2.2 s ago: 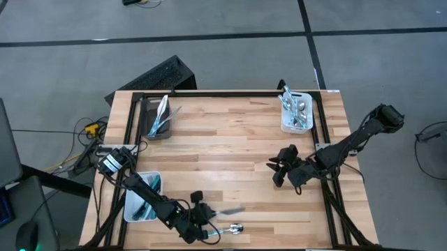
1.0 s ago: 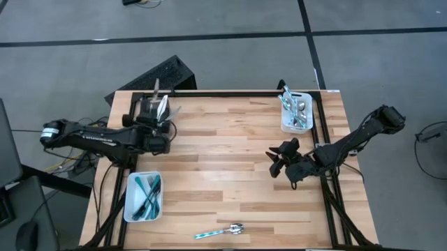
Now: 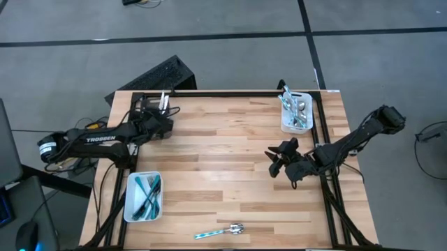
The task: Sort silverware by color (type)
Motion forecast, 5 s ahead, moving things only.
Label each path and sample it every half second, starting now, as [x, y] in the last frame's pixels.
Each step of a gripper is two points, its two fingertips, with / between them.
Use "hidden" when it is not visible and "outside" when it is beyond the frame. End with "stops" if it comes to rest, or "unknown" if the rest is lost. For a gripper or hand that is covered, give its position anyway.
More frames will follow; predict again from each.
spoon with blue patterned handle: [220, 231] [220, 231] [220, 231] [220, 231] [220, 231] [219, 230] [218, 226] [228, 215] [232, 211] [242, 194] [268, 146]
robot's left gripper: [156, 112]/[159, 113] [179, 127]/[183, 130] [197, 154]/[200, 160] [207, 184]/[208, 191] [221, 223]/[221, 232] [221, 223]/[222, 232] [219, 222]/[220, 223] [229, 210]/[229, 210] [231, 213]/[231, 214] [227, 201]/[228, 207] [213, 185]/[217, 192]
robot's right gripper: [265, 152]/[268, 148] [257, 162]/[260, 158] [238, 195]/[238, 189] [229, 215]/[229, 205] [236, 223]/[235, 213] [236, 222]/[235, 212] [234, 220]/[234, 210] [230, 218]/[229, 208] [233, 214]/[233, 211] [237, 194]/[238, 193] [277, 134]/[278, 133]

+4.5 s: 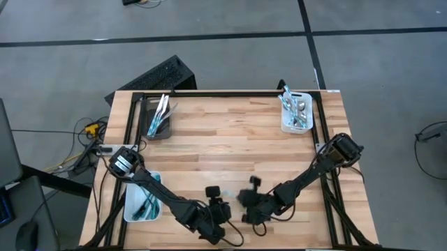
spoon with blue patterned handle: [240, 197] [266, 149] [289, 107] [288, 109] stops
robot's left gripper: [229, 203]/[230, 208] [214, 186]/[217, 193] [205, 178]/[209, 184] [201, 177]/[205, 183] [188, 173]/[193, 179] [190, 148]/[192, 150] [203, 148]/[203, 148] [182, 140]/[182, 140] [174, 149]/[174, 149] [173, 151]/[173, 151] [174, 146]/[174, 146]
robot's right gripper: [236, 198]/[236, 197] [274, 137]/[275, 136] [293, 112]/[295, 110] [291, 116]/[300, 112] [260, 139]/[264, 132] [257, 164]/[256, 156] [259, 189]/[257, 181] [271, 169]/[269, 163] [277, 161]/[276, 155] [284, 154]/[283, 149] [281, 156]/[281, 151]

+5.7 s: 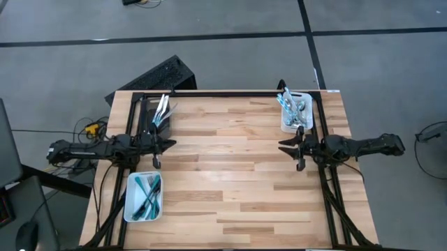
robot's left gripper: [176, 142]/[176, 142] [179, 152]/[179, 152] stops

